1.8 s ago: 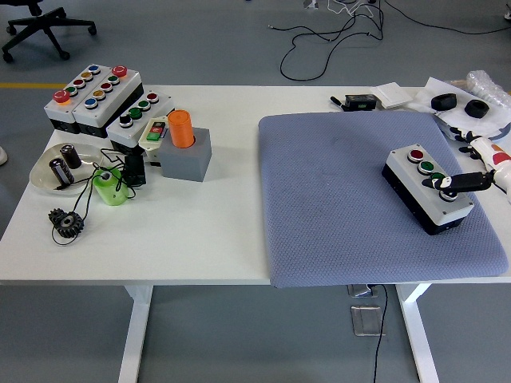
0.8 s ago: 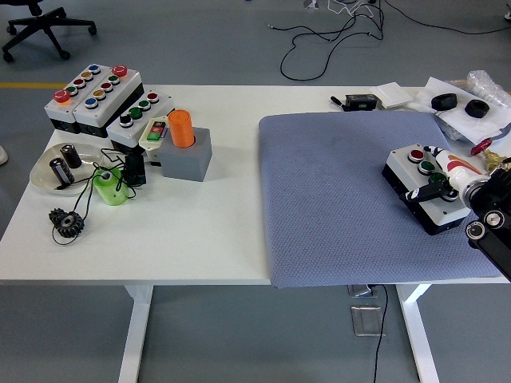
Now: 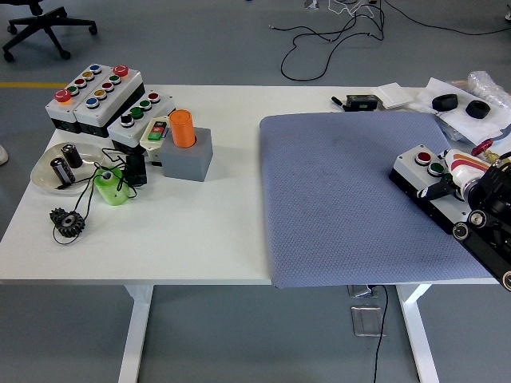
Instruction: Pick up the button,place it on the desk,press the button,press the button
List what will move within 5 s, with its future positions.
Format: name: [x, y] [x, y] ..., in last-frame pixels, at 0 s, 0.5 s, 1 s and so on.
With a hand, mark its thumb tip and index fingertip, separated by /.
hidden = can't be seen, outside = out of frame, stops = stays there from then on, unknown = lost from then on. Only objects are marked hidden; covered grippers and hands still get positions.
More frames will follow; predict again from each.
white and black four-button control box: [438, 190] [432, 172] [408, 161] [388, 178] [378, 198] [376, 204] [377, 215] stops
white five-fingered robot hand: [415, 195]/[438, 156] [413, 181]/[434, 137] [395, 177]/[403, 127] [379, 200]/[368, 147] [372, 220]/[352, 170] [369, 226]/[349, 177] [369, 236]/[352, 186] [372, 234]/[350, 182] [373, 223]/[349, 165] [381, 196]/[360, 140] [399, 200]/[375, 171]

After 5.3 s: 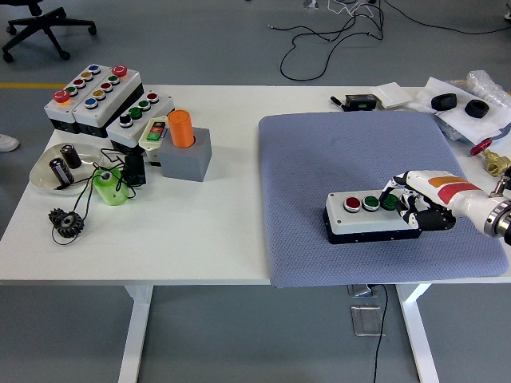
white five-fingered robot hand: [403, 215]/[381, 199] [400, 214]/[378, 198] [396, 212]/[374, 195] [395, 213]/[371, 196] [393, 219]/[370, 202] [390, 220]/[367, 202] [378, 218]/[354, 201] [377, 220]/[354, 203] [384, 204]/[362, 185] [418, 144]/[405, 108] [459, 100]/[480, 53]

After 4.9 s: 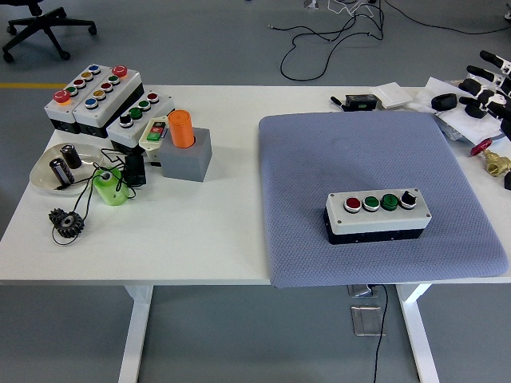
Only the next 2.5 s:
robot's right hand: [474, 72] outside outside outside outside outside

